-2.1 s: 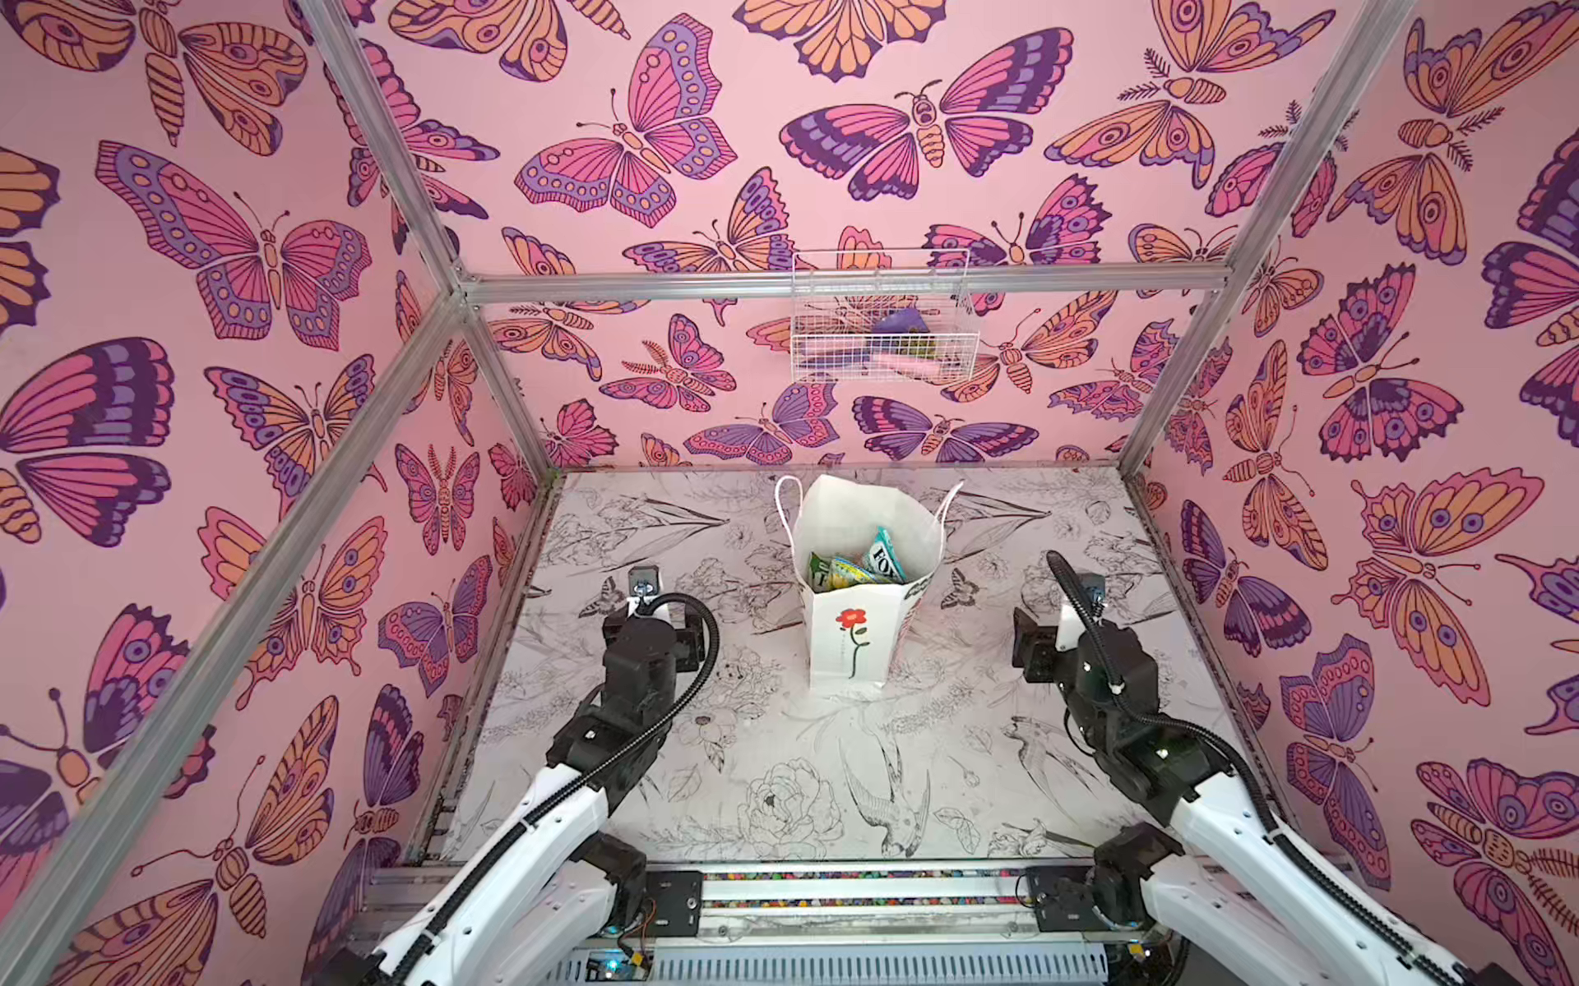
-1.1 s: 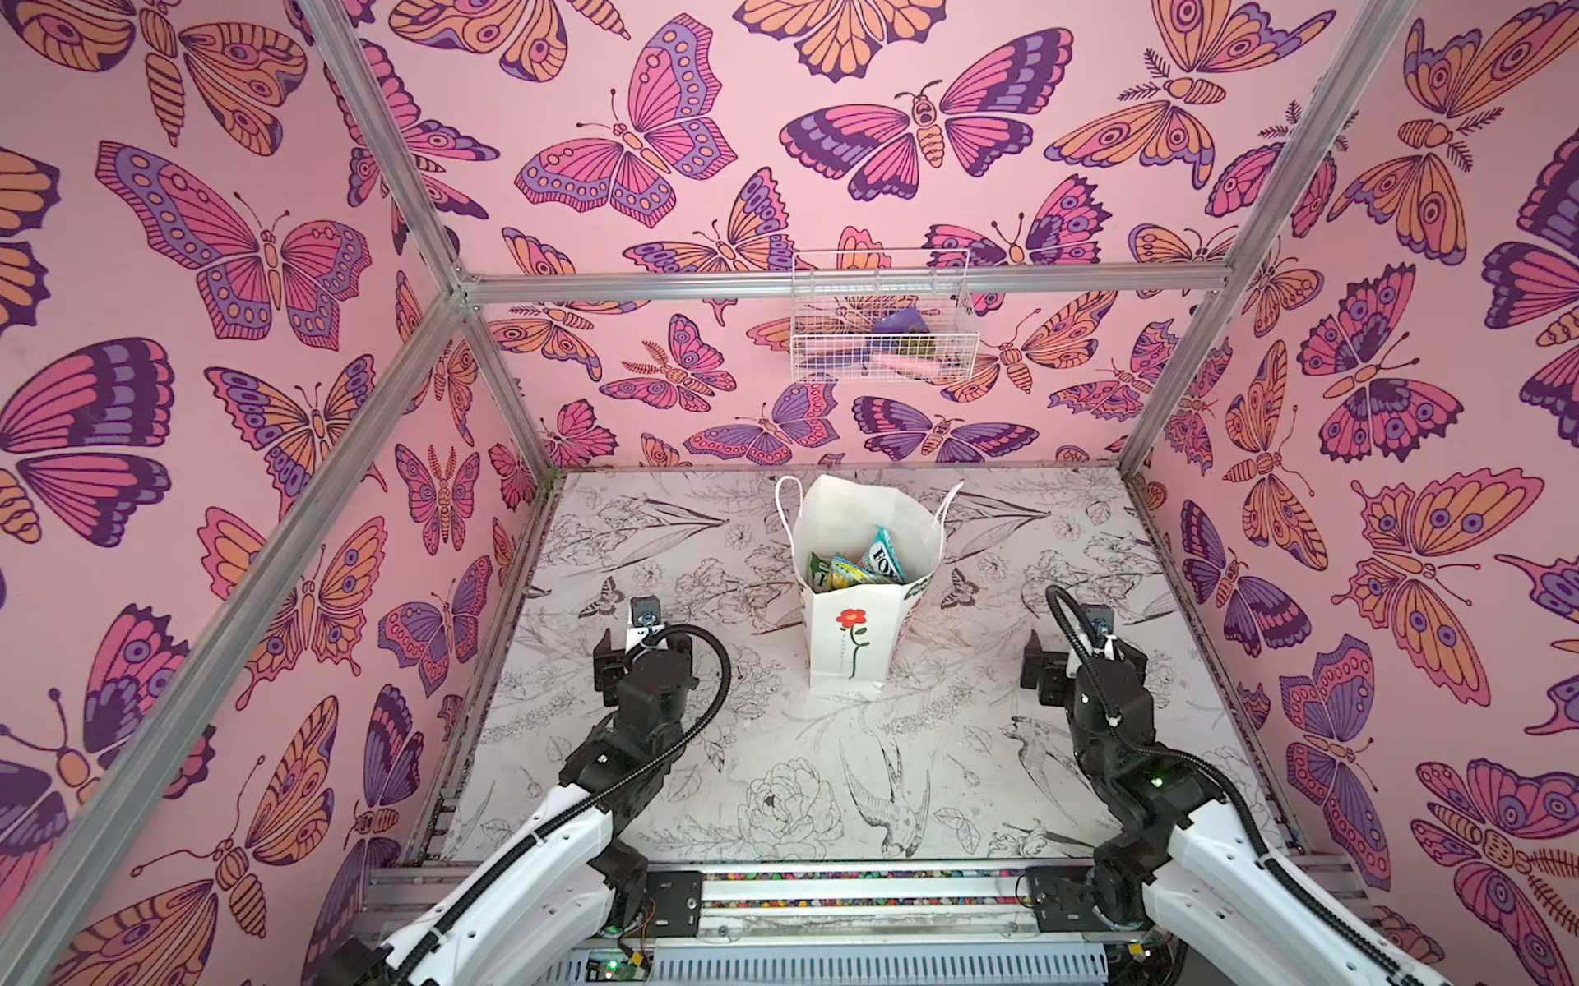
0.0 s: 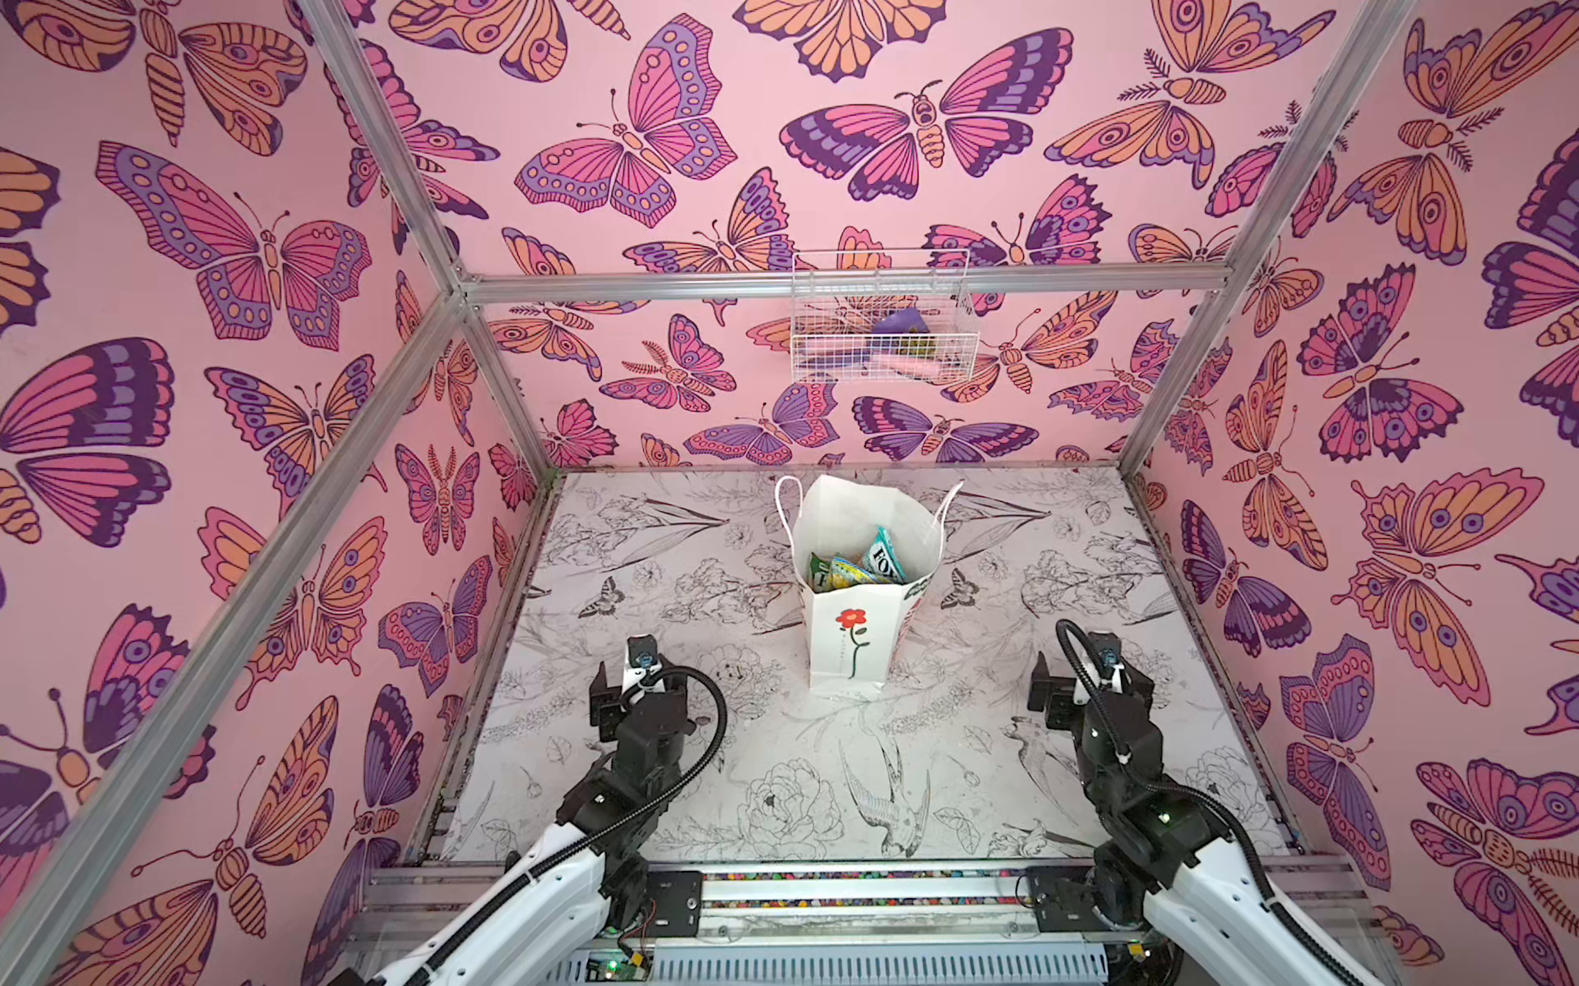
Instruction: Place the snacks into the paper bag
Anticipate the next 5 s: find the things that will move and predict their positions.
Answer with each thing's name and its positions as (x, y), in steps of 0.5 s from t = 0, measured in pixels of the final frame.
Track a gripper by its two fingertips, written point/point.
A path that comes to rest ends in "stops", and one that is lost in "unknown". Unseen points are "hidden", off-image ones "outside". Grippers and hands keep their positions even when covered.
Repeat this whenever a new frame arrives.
left gripper: (602, 661)/(666, 653) (595, 666)/(656, 654) (591, 661)/(652, 649) (585, 653)/(644, 641) (584, 648)/(641, 634) (582, 643)/(639, 626) (584, 641)/(640, 624) (585, 638)/(641, 621) (615, 620)/(680, 615) (629, 614)/(693, 614) (611, 609)/(679, 606)
right gripper: (1041, 651)/(1108, 653) (1050, 651)/(1117, 658) (1051, 646)/(1119, 654) (1051, 636)/(1120, 646) (1050, 625)/(1120, 636) (1049, 614)/(1120, 626) (1042, 613)/(1114, 622) (1036, 611)/(1108, 619) (1026, 611)/(1095, 615) (1024, 606)/(1095, 609) (1032, 596)/(1101, 601)

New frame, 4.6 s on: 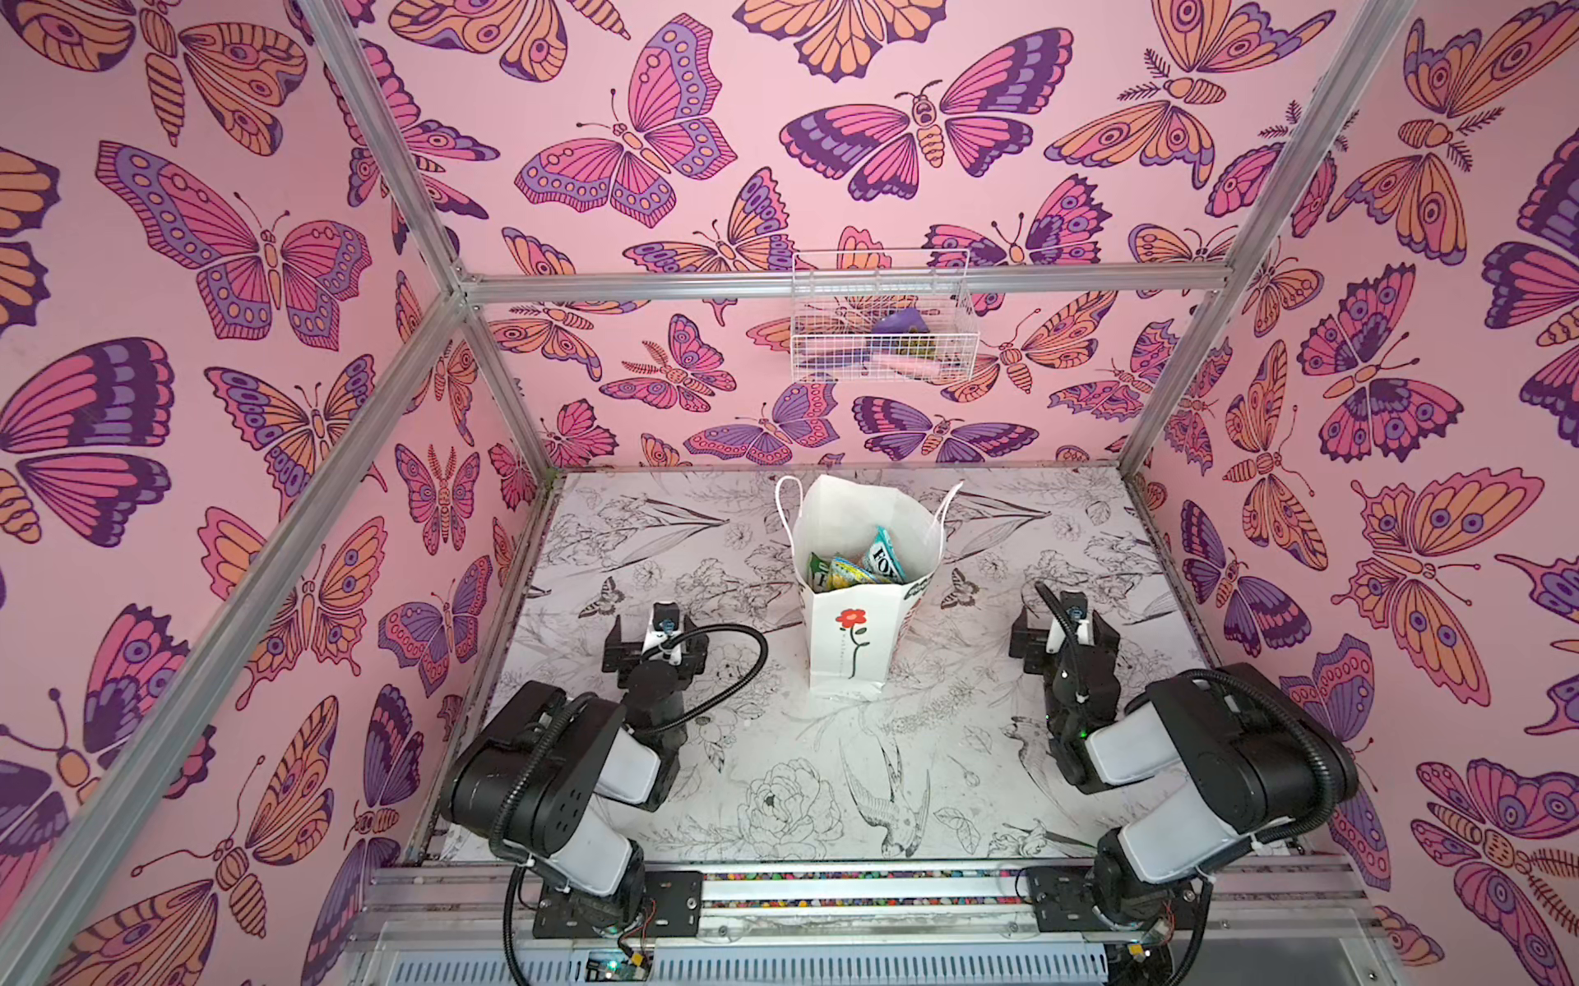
right gripper: (1024, 606)/(1095, 609) (1034, 593)/(1103, 599) (1044, 580)/(1110, 588) (1043, 586)/(1108, 593) stops

